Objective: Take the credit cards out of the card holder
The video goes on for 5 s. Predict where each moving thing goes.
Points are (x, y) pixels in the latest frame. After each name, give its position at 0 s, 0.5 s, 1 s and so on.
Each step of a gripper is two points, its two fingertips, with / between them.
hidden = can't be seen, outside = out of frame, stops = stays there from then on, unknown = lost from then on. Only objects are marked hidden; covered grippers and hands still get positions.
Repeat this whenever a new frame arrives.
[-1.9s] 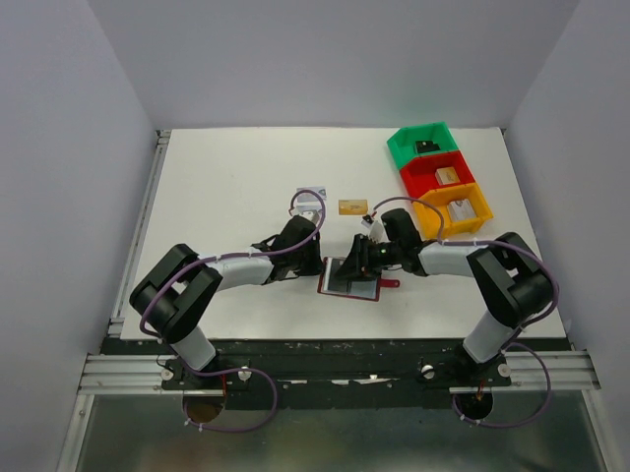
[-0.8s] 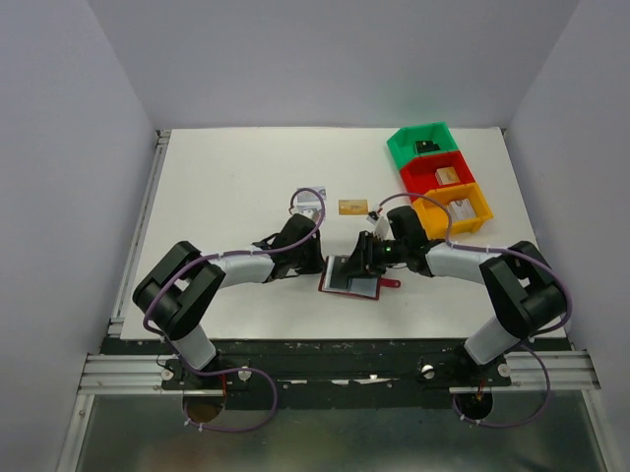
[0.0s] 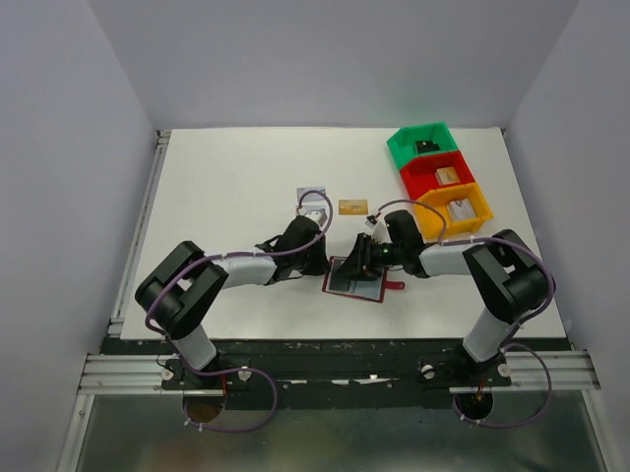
black credit card: (341, 275) (343, 275) (346, 275) (349, 276) (352, 276) (355, 276) (357, 275) (360, 277) (368, 279) (365, 276) (352, 276)
robot's left gripper: (331, 269)/(331, 269) (334, 271)/(334, 271) (335, 272)/(335, 272) (334, 271)/(334, 271) (334, 271)/(334, 271) (333, 271)/(333, 271) (331, 271)/(331, 271) (330, 272)/(330, 272) (330, 271)/(330, 271) (317, 266)/(324, 267) (312, 233)/(325, 241)
robot's right gripper: (336, 274)/(342, 277) (334, 273)/(340, 277) (336, 273)/(343, 277) (340, 276)/(347, 279) (342, 275)/(349, 278) (346, 274)/(351, 276) (351, 277)/(353, 278) (356, 280)/(357, 280) (362, 281)/(362, 281) (374, 274)/(374, 274) (348, 282)/(348, 282)

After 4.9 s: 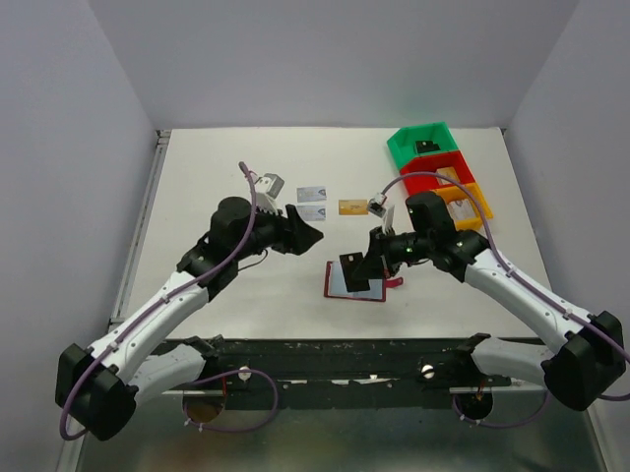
black credit card: (354, 271) (345, 293) (343, 297) (340, 296) (340, 292) (283, 209) (268, 185) (268, 189) (272, 195) stops
robot's left gripper: (307, 229)/(324, 235) (325, 261)/(329, 273) (329, 268)/(330, 277) (332, 282)/(332, 284) (331, 281)/(331, 281) (268, 197)/(268, 197) (260, 180)/(260, 180) (260, 182)/(260, 182) (255, 190)/(263, 183) (222, 190)/(242, 174) (250, 225)/(271, 212)
robot's right gripper: (353, 277)/(353, 277) (345, 299)/(345, 299) (341, 301)/(341, 301) (339, 301)/(339, 301) (343, 291)/(352, 278) (372, 250)/(389, 244) (356, 261)/(371, 256) (351, 264)/(366, 260) (351, 262)/(367, 257) (383, 245)/(403, 248) (389, 270)/(409, 276)

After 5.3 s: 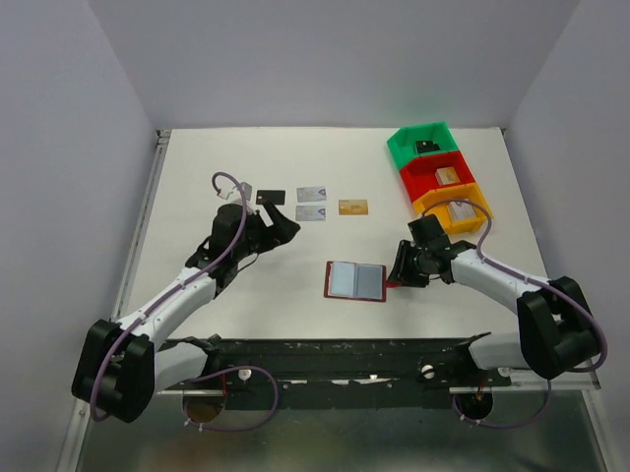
robot's left gripper: (277, 233)/(298, 225) (329, 245)/(345, 247) (351, 266)/(362, 271) (355, 272)/(366, 277) (355, 272)/(367, 278) (353, 272)/(365, 277) (338, 264)/(354, 270) (350, 262)/(365, 269) (351, 267)/(366, 275) stops
robot's right gripper: (390, 279)/(402, 282) (391, 281)/(391, 281) (387, 275)/(387, 275) (382, 269)/(382, 269) stops

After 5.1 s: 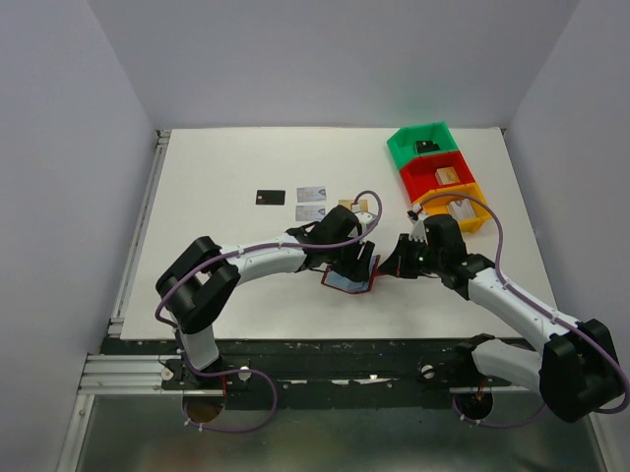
robot's left gripper: (354, 270)/(368, 278) (343, 264)/(360, 272) (330, 254)/(350, 262) (334, 264)/(353, 272) (330, 259)/(349, 267) (333, 268)/(352, 275) (342, 271)/(360, 278) (357, 277)/(373, 287) (373, 283)/(386, 297) (328, 253)/(348, 259) (333, 263)/(352, 269)
robot's right gripper: (381, 268)/(381, 268) (381, 268)/(381, 268) (381, 268)/(381, 268) (386, 269)/(386, 269) (392, 276)/(392, 276) stops

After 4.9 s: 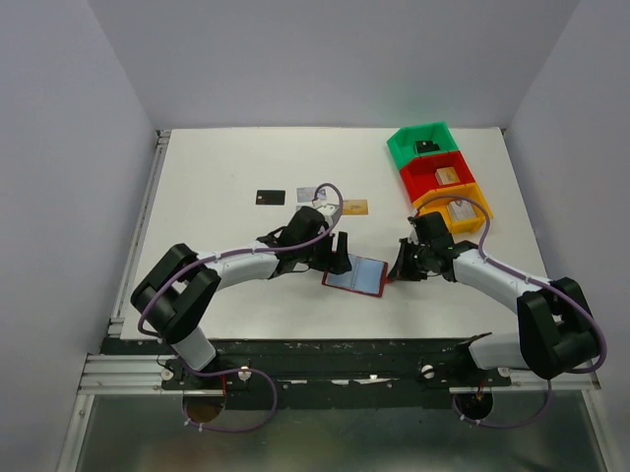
robot's left gripper: (332, 262)/(351, 267) (334, 267)/(353, 272) (331, 268)/(350, 273) (335, 270)/(353, 275) (355, 272)/(371, 282) (369, 278)/(384, 294) (318, 262)/(338, 266) (332, 262)/(352, 269) (331, 269)/(351, 276) (327, 272)/(348, 279) (335, 274)/(354, 282)

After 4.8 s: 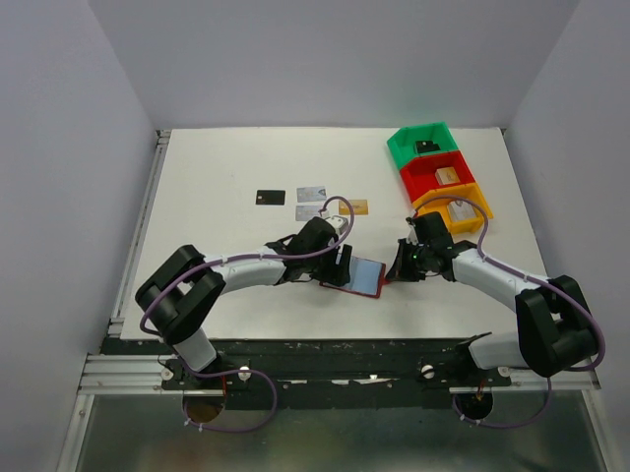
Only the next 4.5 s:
robot's left gripper: (330, 273)/(349, 280) (341, 274)/(359, 283) (344, 274)/(362, 284) (352, 274)/(369, 286) (341, 272)/(359, 282) (324, 260)/(344, 267) (326, 256)/(332, 257) (327, 262)/(331, 263) (326, 265)/(329, 265) (328, 268)/(329, 269)
robot's right gripper: (389, 277)/(389, 277) (389, 277)/(389, 277) (389, 277)/(389, 277) (389, 277)/(389, 277) (389, 277)/(390, 277) (387, 258)/(394, 259) (365, 256)/(367, 257) (361, 266)/(363, 268) (355, 271)/(358, 272) (352, 270)/(355, 272)

